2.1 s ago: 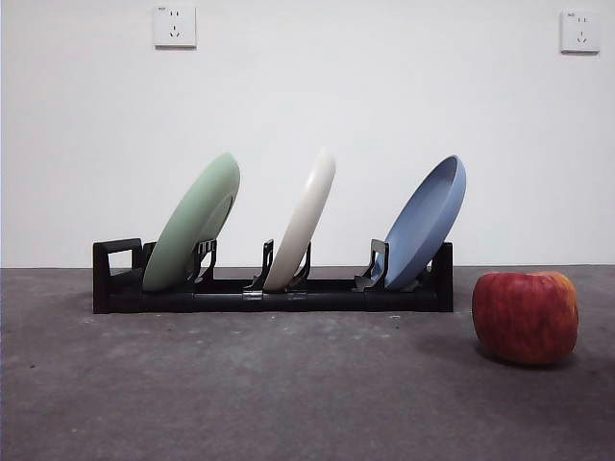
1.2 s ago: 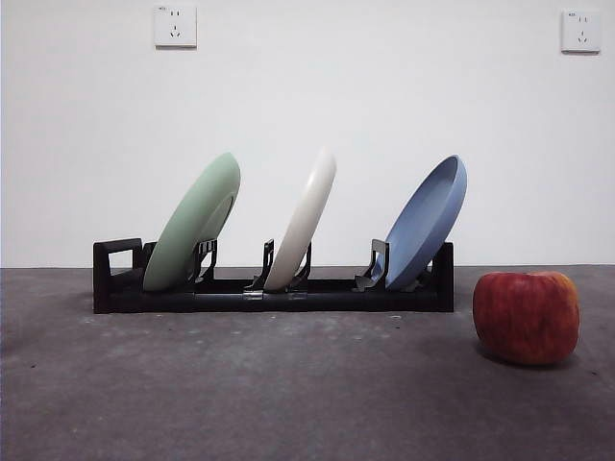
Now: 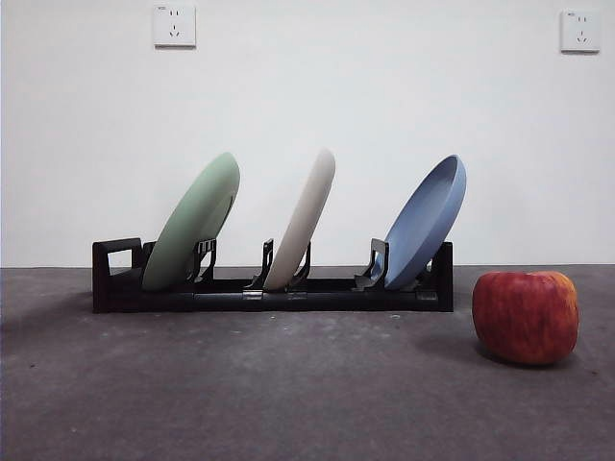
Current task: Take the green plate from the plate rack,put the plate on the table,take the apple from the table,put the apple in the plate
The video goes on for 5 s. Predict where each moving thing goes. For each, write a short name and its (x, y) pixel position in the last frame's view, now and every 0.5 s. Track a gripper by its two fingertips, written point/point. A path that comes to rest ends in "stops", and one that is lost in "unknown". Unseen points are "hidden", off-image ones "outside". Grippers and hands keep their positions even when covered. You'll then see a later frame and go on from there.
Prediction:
green plate: (191, 222) (191, 222) (191, 222) (191, 222) (191, 222) (205, 154) (218, 13) hidden (179, 155) (243, 272) (246, 335)
left gripper: outside outside (166, 94)/(209, 70) (200, 150)/(243, 139) (201, 170)/(242, 165) (239, 108)/(248, 112) outside outside (241, 112)/(253, 120) (306, 251)/(319, 263) (311, 355)/(322, 368)

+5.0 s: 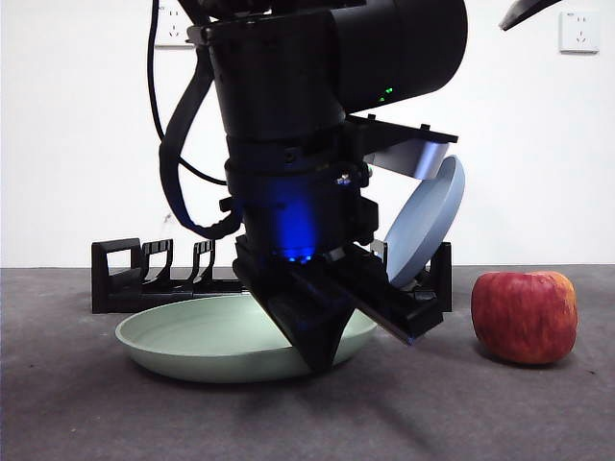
red apple: (525, 317) (525, 317) (525, 317) (525, 317) (525, 317) (509, 298) (306, 177) (254, 249) (262, 304) stops
left gripper: (311, 359)/(322, 373) (334, 261)/(365, 277) outside outside outside outside outside outside outside outside outside
right gripper: (501, 27)/(504, 30) (504, 29)/(508, 32) (520, 79)/(557, 89) (525, 151)/(613, 173) (471, 284)/(572, 290) (464, 293)/(559, 289) (267, 166)/(349, 185) (213, 246)/(299, 247) (219, 304)/(310, 298) (213, 303)/(317, 302) (200, 204)/(306, 220)

